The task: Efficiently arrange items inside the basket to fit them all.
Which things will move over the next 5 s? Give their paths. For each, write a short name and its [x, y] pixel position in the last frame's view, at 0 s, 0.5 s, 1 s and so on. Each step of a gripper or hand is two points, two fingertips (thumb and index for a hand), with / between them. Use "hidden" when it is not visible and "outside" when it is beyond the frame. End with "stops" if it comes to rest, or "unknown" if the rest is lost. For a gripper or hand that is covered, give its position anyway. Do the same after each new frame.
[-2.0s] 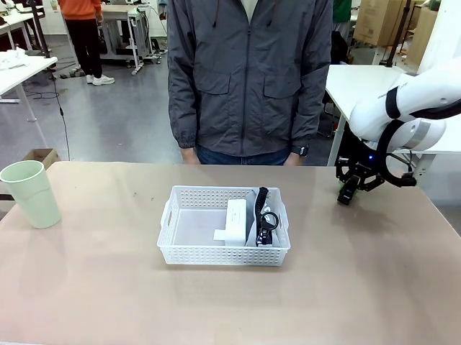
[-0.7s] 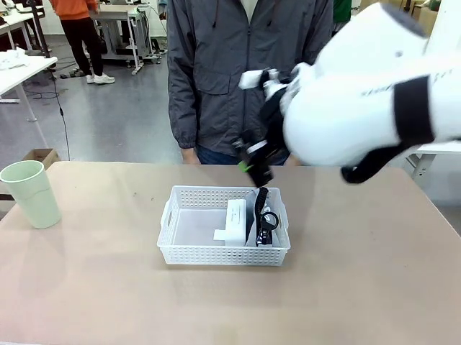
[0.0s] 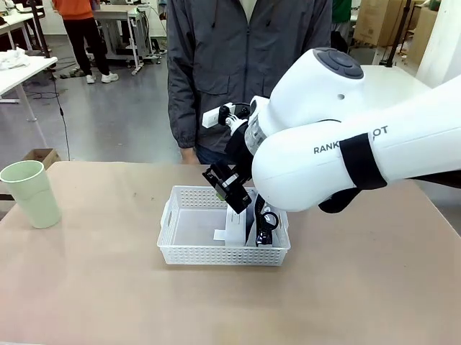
black stapler: [227, 187] [226, 195] [216, 199] [208, 210] [194, 222] [194, 225] [195, 228] [196, 229] [197, 229] [199, 229] [209, 228]
hand on the left: [200, 170]/[194, 180] [200, 169]/[194, 179] [200, 168]/[194, 178] [199, 168]/[194, 178] [199, 168]/[194, 178] [199, 168]/[194, 178] [199, 168]/[194, 178] [200, 164]/[194, 173] [202, 157]/[196, 163] [202, 154]/[198, 161] [199, 170]/[203, 188]
hand on the right: [283, 170]/[287, 181] [282, 170]/[286, 181] [282, 170]/[285, 180] [281, 170]/[285, 180] [281, 170]/[285, 180] [281, 170]/[285, 180] [281, 170]/[285, 180] [272, 162]/[275, 172] [258, 148]/[259, 157] [243, 142]/[242, 152] [220, 163]/[224, 184]
robot's right gripper: [231, 190]/[221, 197] [230, 199]/[220, 206] [221, 203]/[210, 211] [215, 211]/[204, 219] [203, 225]/[193, 233] [203, 234]/[193, 241] [208, 229]/[189, 242] [211, 228]/[188, 243] [220, 205]/[194, 222] [288, 191]/[263, 196] [378, 196]/[369, 180]

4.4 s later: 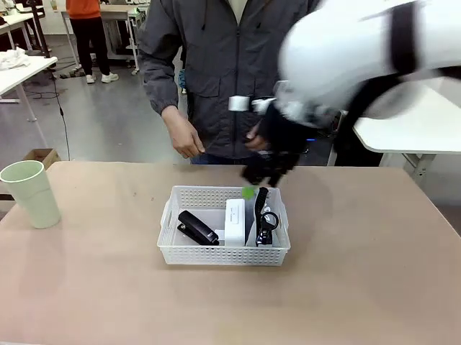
black stapler: [197, 229] [207, 228] [217, 227] stops
hand on the left: [203, 151]/[197, 155] [200, 167]/[202, 182] [197, 183]/[207, 209] [206, 173]/[210, 191] [226, 158]/[222, 167] [218, 166]/[213, 176] [192, 165]/[188, 176] [192, 167]/[188, 177] [196, 168]/[191, 179] [205, 169]/[200, 180] [218, 169]/[214, 180]
hand on the right: [247, 137]/[246, 146] [225, 159]/[228, 178] [203, 180]/[210, 209] [221, 160]/[218, 188] [266, 140]/[257, 153] [292, 169]/[296, 180] [280, 166]/[284, 176] [279, 167]/[283, 177] [282, 168]/[285, 179] [290, 172]/[294, 182] [305, 176]/[308, 186]
robot's right gripper: [269, 188]/[243, 197] [363, 203]/[349, 191] [411, 200]/[416, 182] [409, 199]/[412, 182] [412, 197]/[416, 180] stops

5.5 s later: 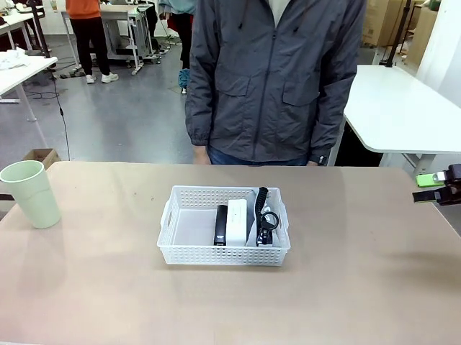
hand on the left: [211, 167]/[207, 178] [202, 168]/[197, 178] stops
hand on the right: [303, 177]/[306, 187] [287, 174]/[290, 184] [281, 170]/[285, 181] [283, 171]/[287, 182] stops
robot's left gripper: outside outside outside outside outside outside [14, 238]/[6, 238] [17, 237]/[8, 236] [26, 232]/[22, 224] [28, 228]/[22, 216] [31, 226]/[25, 208]

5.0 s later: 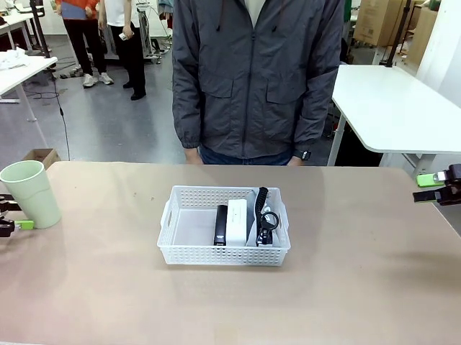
light green plastic cup: [32, 194] [32, 194] [32, 194] [36, 192] [40, 191] [40, 191] [34, 168] [30, 146] [30, 149] [37, 152] [76, 158]
robot's left gripper: [31, 226]/[25, 208] [38, 226]/[33, 207] [46, 221]/[41, 203] [52, 214]/[48, 196] [52, 203]/[48, 185] [54, 195]/[52, 187] [48, 177]/[48, 175] [44, 150]/[43, 141] [42, 157]/[41, 143] [43, 158]/[41, 144] [62, 149]/[54, 142]

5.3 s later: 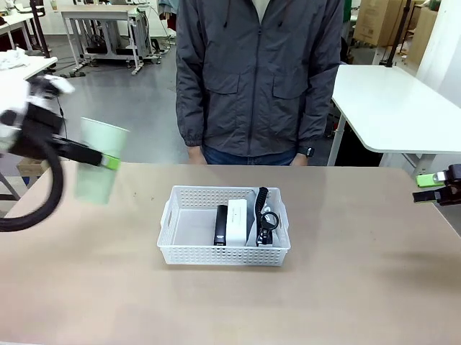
light green plastic cup: [99, 161] [158, 185] [177, 197] [188, 199] [184, 206] [186, 214] [192, 223] [194, 224] stops
robot's left gripper: [119, 165]/[104, 159] [182, 188]/[154, 187] [199, 194]/[167, 199] [207, 194]/[176, 200] [200, 200]/[168, 202] [203, 215]/[172, 216] [210, 224]/[180, 225] [212, 227]/[182, 228] [214, 223]/[180, 224] [212, 201]/[177, 205] [173, 133]/[146, 160]

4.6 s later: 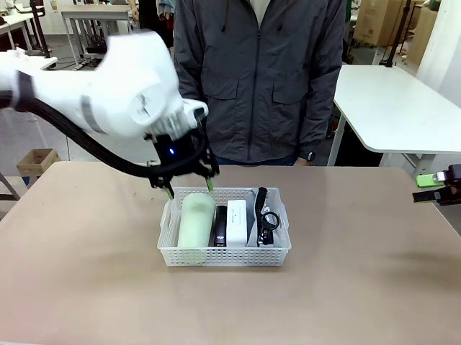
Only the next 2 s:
robot's left gripper: [210, 191]/[175, 197] [148, 121]/[128, 154] [30, 150]/[39, 182] [23, 186]/[35, 204] [22, 179]/[34, 199]

